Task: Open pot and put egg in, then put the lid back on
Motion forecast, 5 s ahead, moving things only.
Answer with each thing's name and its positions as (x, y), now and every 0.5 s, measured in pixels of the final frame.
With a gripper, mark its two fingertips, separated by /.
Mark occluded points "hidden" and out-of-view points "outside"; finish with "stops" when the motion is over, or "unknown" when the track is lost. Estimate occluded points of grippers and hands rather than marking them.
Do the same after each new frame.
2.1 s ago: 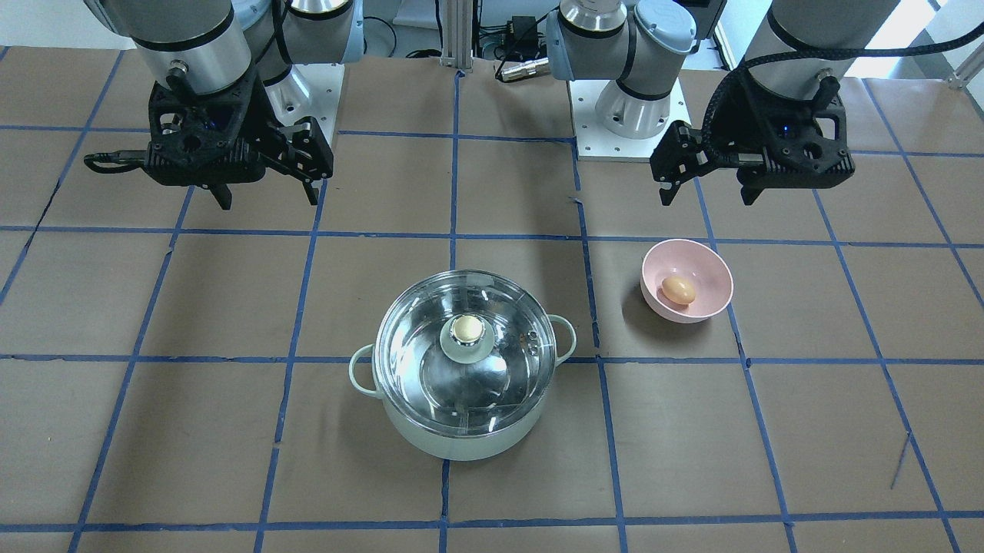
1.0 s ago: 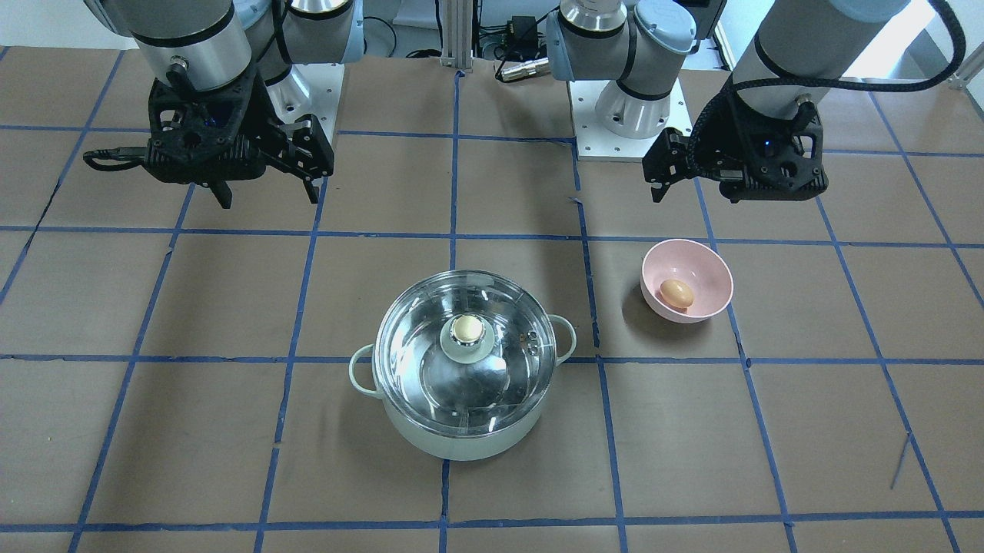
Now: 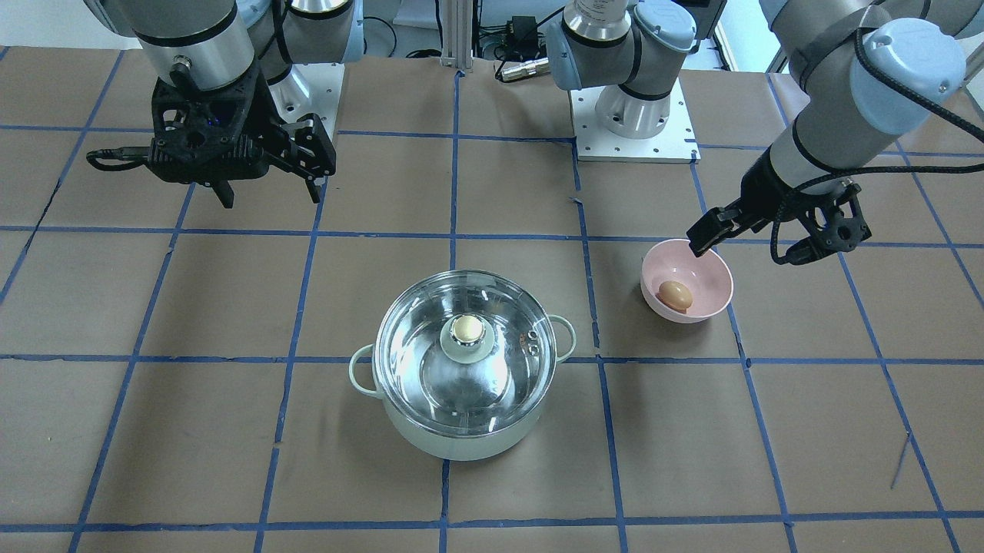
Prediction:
glass pot lid with knob: (464, 352) (464, 352) (464, 352) (464, 352) (465, 353) (466, 354) (466, 355) (467, 356) (469, 358) (469, 358) (438, 330)
robot's left gripper: (749, 228)/(696, 249) (735, 227)/(696, 264) (714, 237)/(687, 279) (704, 246)/(685, 289) (704, 246)/(687, 289) (696, 252)/(680, 293) (690, 256)/(672, 294) (691, 256)/(672, 294) (689, 259)/(670, 296) (686, 263)/(664, 299) (685, 264)/(662, 298)
robot's right gripper: (316, 200)/(236, 204) (322, 203)/(242, 208) (409, 263)/(333, 267) (488, 309)/(419, 310) (493, 324)/(430, 325) (485, 332)/(444, 333) (486, 335)/(445, 336) (489, 342)/(445, 343) (496, 341)/(445, 342) (488, 343)/(450, 344) (479, 325)/(441, 327)

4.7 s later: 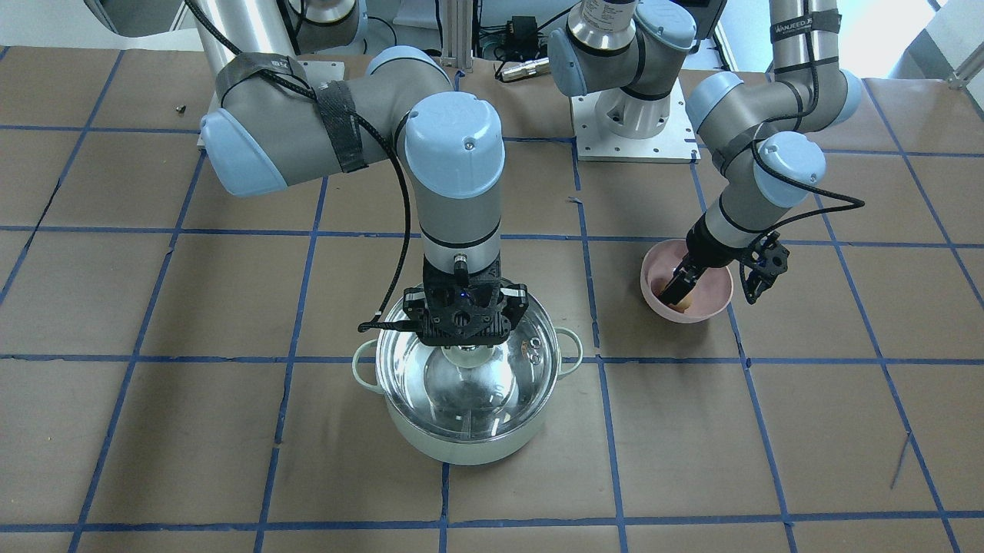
glass pot lid with knob: (469, 358) (420, 315) (360, 272) (300, 230) (265, 206) stops
robot's right gripper: (487, 342)/(451, 343) (455, 299)/(415, 299) (307, 208)/(264, 207) (283, 190)/(240, 190) stops

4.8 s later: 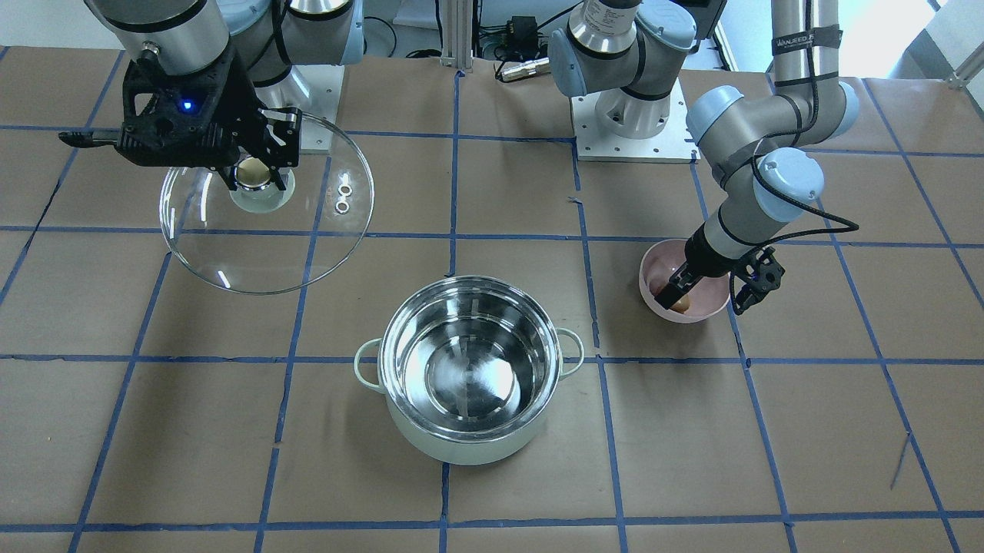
brown egg: (675, 298) (676, 298) (677, 298) (679, 298) (680, 298) (681, 298) (683, 287) (685, 276) (634, 300) (553, 342) (519, 349)
robot's left gripper: (686, 273)/(658, 304) (689, 275)/(661, 305) (686, 276)/(659, 306) (684, 277)/(657, 306) (677, 287)/(662, 303) (679, 287)/(665, 303) (688, 275)/(673, 291) (697, 257)/(682, 275) (639, 282)/(621, 300) (555, 329)/(532, 346) (527, 329)/(501, 345)

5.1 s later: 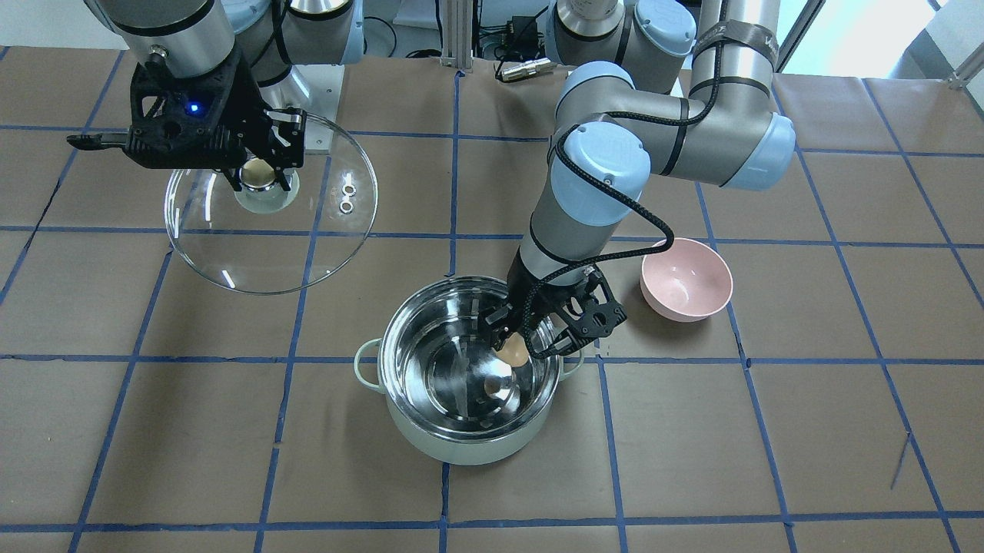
glass pot lid with knob: (271, 204) (272, 228) (344, 295) (435, 365) (453, 363) (466, 361) stops
robot's left gripper: (528, 327)/(499, 344) (627, 300)/(571, 321) (736, 207)/(672, 220) (741, 176)/(668, 182) (722, 169)/(650, 176) (733, 155)/(660, 164) (753, 157)/(678, 162) (750, 164)/(676, 168) (745, 172)/(672, 175) stops
robot's right gripper: (287, 187)/(245, 187) (284, 194)/(241, 195) (367, 293)/(324, 297) (471, 346)/(432, 350) (486, 348)/(449, 353) (491, 344)/(454, 349) (494, 344)/(457, 350) (491, 343)/(455, 348) (490, 343)/(455, 349) (499, 336)/(444, 346) (479, 275)/(403, 286)

